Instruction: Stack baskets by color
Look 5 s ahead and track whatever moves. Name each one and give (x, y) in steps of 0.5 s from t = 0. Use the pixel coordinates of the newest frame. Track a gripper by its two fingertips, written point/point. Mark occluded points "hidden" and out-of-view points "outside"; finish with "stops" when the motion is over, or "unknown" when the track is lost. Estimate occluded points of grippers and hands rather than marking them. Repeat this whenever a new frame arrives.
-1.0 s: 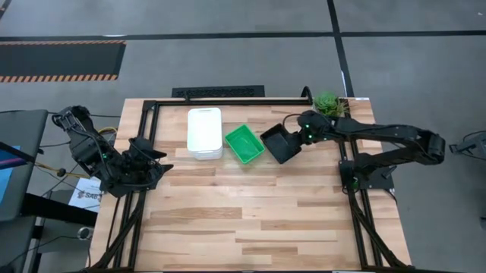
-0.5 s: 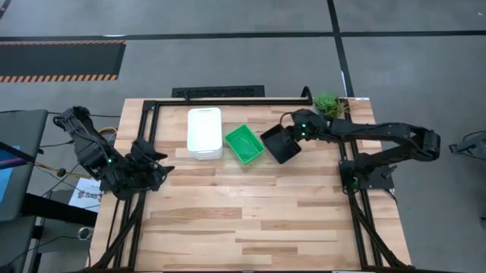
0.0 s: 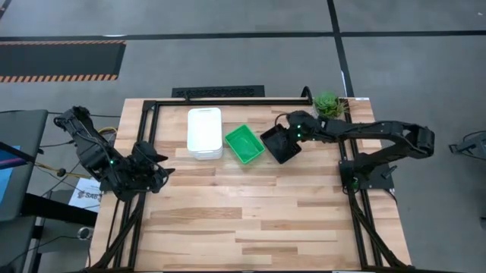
robot's left gripper: (168, 158)/(174, 168) (165, 169)/(171, 180) (168, 152)/(168, 166) (161, 166)/(153, 178) (162, 186)/(151, 198) (160, 213)/(146, 222) (155, 220)/(141, 228) (167, 211)/(154, 222) stops
robot's right gripper: (276, 134)/(281, 132) (279, 124)/(282, 121) (297, 136)/(297, 130) (305, 150)/(303, 145) (300, 164)/(300, 158) (299, 167)/(299, 161) stops

